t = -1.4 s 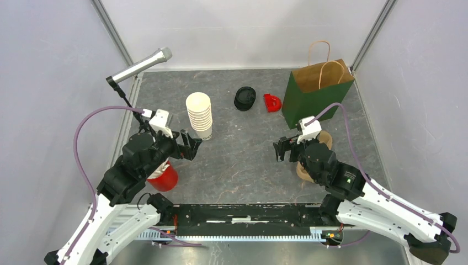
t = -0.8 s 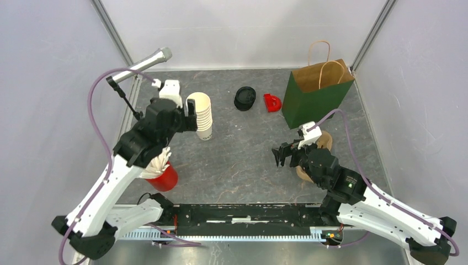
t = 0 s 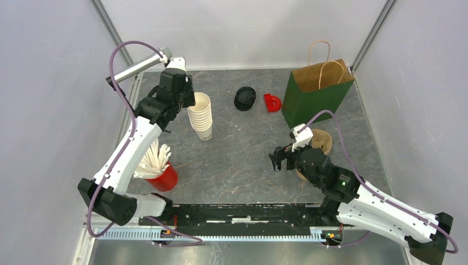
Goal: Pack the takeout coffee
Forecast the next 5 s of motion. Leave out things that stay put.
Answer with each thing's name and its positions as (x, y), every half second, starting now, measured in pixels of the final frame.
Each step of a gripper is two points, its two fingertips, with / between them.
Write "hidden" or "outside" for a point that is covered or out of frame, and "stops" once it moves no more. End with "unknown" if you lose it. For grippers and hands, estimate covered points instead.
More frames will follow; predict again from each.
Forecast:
white paper cup: (200, 107) (200, 106) (200, 106) (198, 104) (194, 98) (196, 91) (219, 115) (242, 160) (250, 161) stops
stack of white paper cups: (200, 117) (200, 117) (200, 117) (197, 116) (193, 116) (190, 117) stops
robot's left gripper: (181, 96)/(191, 95) (186, 99)/(190, 99) (188, 99)/(188, 99) (187, 97)/(187, 97) (182, 93)/(182, 93) (180, 80)/(180, 80) (215, 111)/(215, 111) (235, 151)/(235, 151) (242, 150)/(243, 150) (226, 128)/(244, 137) (192, 142)/(211, 152)
robot's right gripper: (269, 154)/(289, 145) (271, 155)/(290, 147) (271, 156)/(290, 147) (271, 158)/(291, 149) (271, 158)/(291, 149) (270, 159)/(289, 150) (271, 155)/(290, 147) (281, 149)/(301, 141) (279, 151)/(299, 143) (271, 150)/(292, 142) (258, 125)/(272, 121)

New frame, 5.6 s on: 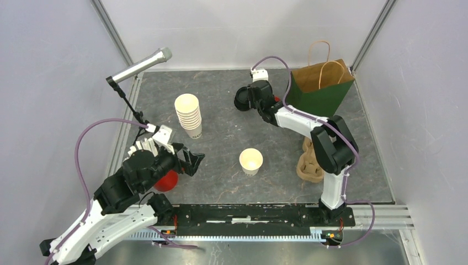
black cup lid: (246, 97) (246, 97) (246, 97) (246, 98) (246, 98) (248, 102) (250, 110) (249, 137) (247, 150) stops
robot's left gripper: (185, 144)/(204, 153) (185, 144)/(204, 153) (184, 144)/(203, 153) (184, 144)/(203, 153) (185, 144)/(204, 153) (183, 143)/(202, 151) (192, 138)/(210, 151) (229, 147)/(230, 170) (244, 156)/(240, 175) (247, 159)/(244, 169) (247, 160)/(246, 163)
robot's right gripper: (253, 97)/(259, 96) (254, 92)/(259, 91) (254, 91)/(259, 91) (256, 94)/(258, 94) (257, 93)/(257, 93) (256, 80)/(257, 80) (260, 108)/(260, 108) (257, 139)/(257, 138) (254, 145)/(254, 145) stops

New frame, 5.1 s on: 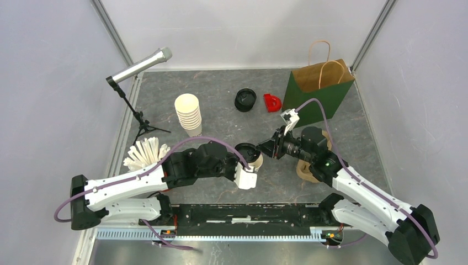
black cup lid: (247, 152) (245, 144) (247, 142) (249, 141) (251, 144) (253, 149) (256, 155) stops
robot's left gripper: (247, 160)/(247, 162) (247, 153)/(248, 154) (245, 143)/(245, 145) (249, 145)/(250, 146) (249, 144)/(250, 146) (236, 137)/(251, 150) (223, 134)/(239, 140) (224, 139)/(238, 142) (227, 146)/(240, 148) (229, 149)/(241, 151) (233, 150)/(244, 153)
robot's right gripper: (255, 147)/(257, 145) (262, 139)/(275, 127) (264, 155)/(277, 130) (245, 160)/(258, 135) (240, 157)/(254, 135) (246, 157)/(259, 138) (252, 168)/(268, 152) stops

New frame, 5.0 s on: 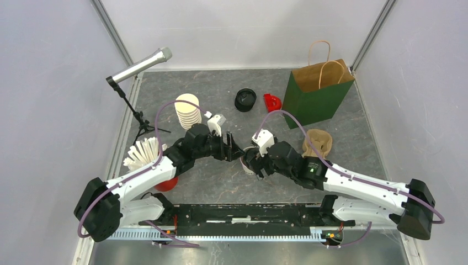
robot's right gripper: (251, 167)/(265, 152) (253, 161)/(267, 149) (264, 158)/(272, 154) (261, 159)/(267, 157) (258, 159)/(262, 157) (257, 155)/(261, 153) (256, 151)/(259, 150) (257, 148)/(260, 147) (257, 144)/(259, 143) stops

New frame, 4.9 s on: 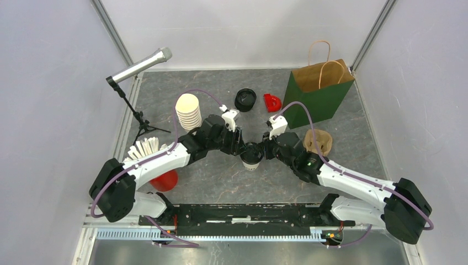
robot's right gripper: (258, 143)/(260, 143) (258, 141)/(263, 139) (251, 152)/(253, 150) (252, 151)/(254, 150) (253, 151)/(255, 149) (254, 152)/(256, 150) (255, 152)/(256, 150) (253, 151)/(256, 149) (258, 149)/(264, 146) (259, 154)/(264, 151) (258, 149)/(263, 147)

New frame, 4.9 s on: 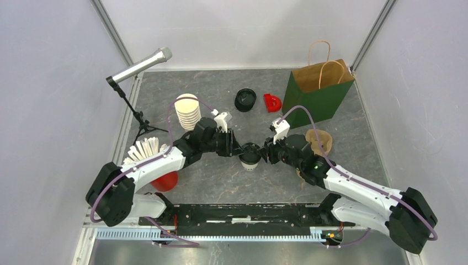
robot's left gripper: (240, 151)/(244, 152) (236, 150)/(245, 151) (237, 150)/(244, 151) (239, 153)/(245, 154) (241, 154)/(245, 154) (241, 153)/(245, 153) (237, 148)/(244, 148) (226, 136)/(242, 141) (196, 133)/(213, 145) (187, 140)/(204, 153) (189, 141)/(206, 154)
robot's right gripper: (258, 150)/(262, 147) (259, 151)/(262, 148) (251, 154)/(253, 152) (250, 154)/(252, 153) (252, 155)/(254, 153) (252, 155)/(254, 154) (251, 152)/(254, 150) (249, 155)/(263, 143) (243, 157)/(258, 143) (243, 158)/(256, 144) (248, 154)/(261, 142)

